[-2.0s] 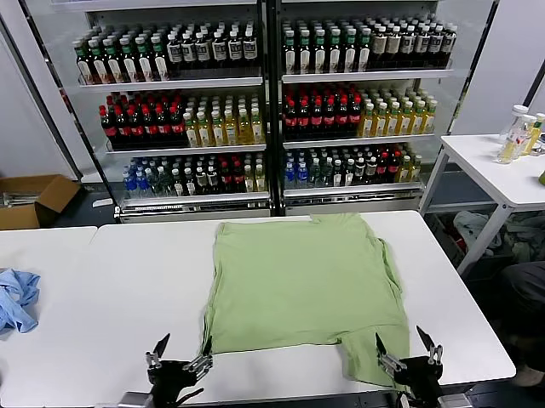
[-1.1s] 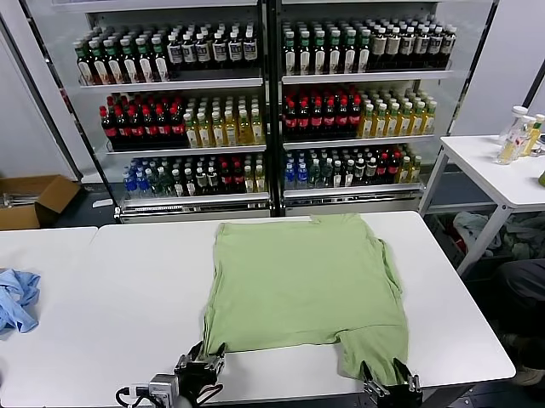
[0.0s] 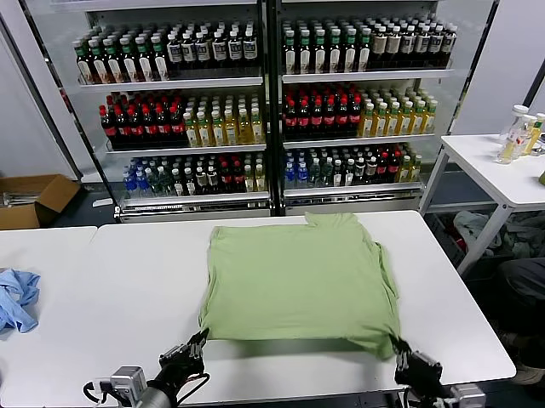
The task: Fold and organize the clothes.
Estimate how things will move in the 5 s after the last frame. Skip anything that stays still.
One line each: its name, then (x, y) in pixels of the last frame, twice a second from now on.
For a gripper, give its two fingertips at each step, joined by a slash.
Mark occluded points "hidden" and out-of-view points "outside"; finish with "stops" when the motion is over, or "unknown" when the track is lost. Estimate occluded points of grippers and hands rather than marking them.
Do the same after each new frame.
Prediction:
green polo shirt: (301, 284) (298, 269) (296, 266) (296, 266) (298, 267) (298, 267) (298, 267) (298, 274) (301, 298) (298, 313) (298, 313)
robot's left gripper: (207, 328)/(209, 328) (210, 308)/(212, 308) (215, 291)/(218, 291) (218, 281)/(222, 281) (201, 285)/(224, 285) (200, 297)/(224, 297) (212, 304)/(218, 305) (213, 313)/(215, 313) (207, 338)/(209, 339) (180, 338)/(198, 340) (165, 305)/(201, 306)
robot's right gripper: (395, 322)/(392, 322) (387, 275)/(385, 276) (376, 258)/(373, 259) (375, 257)/(364, 262) (400, 266)/(370, 275) (405, 289)/(376, 293) (389, 298)/(379, 300) (388, 309)/(385, 309) (396, 332)/(392, 333) (406, 308)/(382, 315) (393, 267)/(360, 275)

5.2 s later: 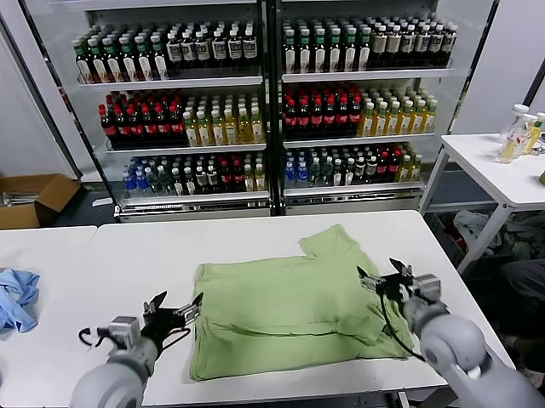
green polo shirt: (298, 313) (298, 313) (297, 312) (296, 311) (296, 310) (296, 307) (297, 308) (298, 320) (298, 328) stops
robot's left gripper: (170, 290)/(204, 291) (187, 264)/(218, 265) (191, 262)/(220, 263) (197, 266)/(217, 266) (209, 268)/(212, 268) (206, 261)/(207, 261) (203, 268)/(205, 268) (207, 293)/(209, 293) (205, 302)/(215, 303) (187, 316)/(218, 318) (195, 325)/(216, 326)
robot's right gripper: (385, 255)/(354, 262) (370, 235)/(342, 240) (361, 235)/(334, 239) (348, 243)/(334, 245) (341, 242)/(340, 242) (350, 231)/(348, 232) (366, 246)/(364, 246) (378, 286)/(376, 286) (391, 298)/(375, 301) (403, 303)/(370, 309) (405, 302)/(371, 308)

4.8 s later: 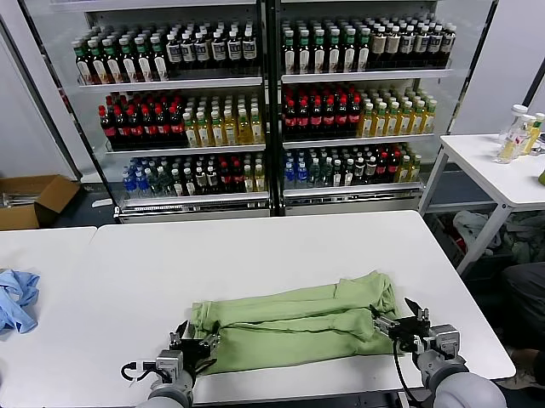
green polo shirt: (298, 328) (292, 326) (256, 326) (211, 318) (227, 316) (241, 316) stops
robot's left gripper: (188, 323)/(218, 324) (200, 325)/(210, 325) (162, 313)/(164, 312) (120, 279)/(122, 278) (198, 274)/(200, 273) (254, 275)/(256, 274) (266, 282)/(279, 276) (202, 296)/(230, 289) (193, 307)/(220, 301) (210, 302)/(220, 297) (214, 297)/(215, 295)
robot's right gripper: (404, 302)/(370, 308) (408, 300)/(373, 306) (407, 295)/(372, 300) (405, 290)/(371, 296) (403, 288)/(369, 294) (406, 285)/(372, 292) (405, 285)/(371, 291) (404, 286)/(370, 292) (406, 287)/(372, 293) (407, 288)/(372, 294) (410, 286)/(376, 291)

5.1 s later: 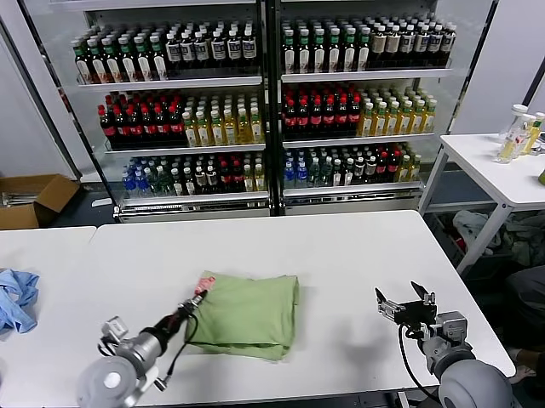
green polo shirt: (243, 315) (176, 298) (133, 284) (191, 283) (223, 288) (228, 289) (228, 289) (228, 289) (234, 286) (284, 273) (294, 272)
robot's left gripper: (206, 291)/(208, 290) (108, 249)/(110, 248) (149, 257)/(151, 257) (233, 265)/(235, 265) (272, 259)/(282, 258) (230, 247)/(258, 247) (166, 252)/(199, 249) (149, 258)/(183, 254) (149, 262)/(183, 258) (156, 269)/(190, 266) (166, 276)/(201, 275)
robot's right gripper: (411, 285)/(376, 291) (407, 284)/(372, 290) (407, 285)/(372, 291) (402, 283)/(368, 289) (396, 275)/(362, 282) (353, 269)/(321, 274) (302, 274)/(272, 277) (282, 281)/(263, 282) (278, 274)/(276, 274) (324, 259)/(322, 259) (358, 252)/(341, 256)

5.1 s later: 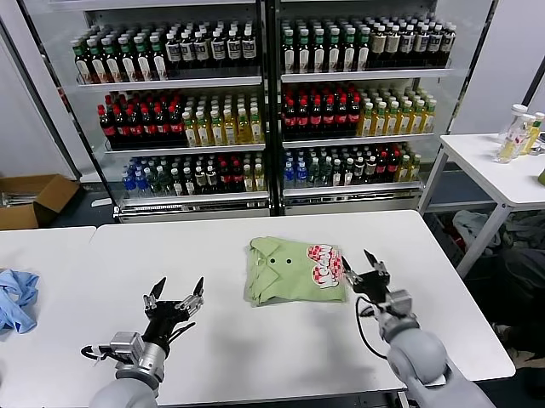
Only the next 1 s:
robot's left gripper: (167, 277)/(203, 276) (177, 283)/(213, 284) (175, 286)/(213, 288)
robot's right gripper: (364, 253)/(343, 259) (395, 275)/(359, 283) (403, 279)/(366, 287)

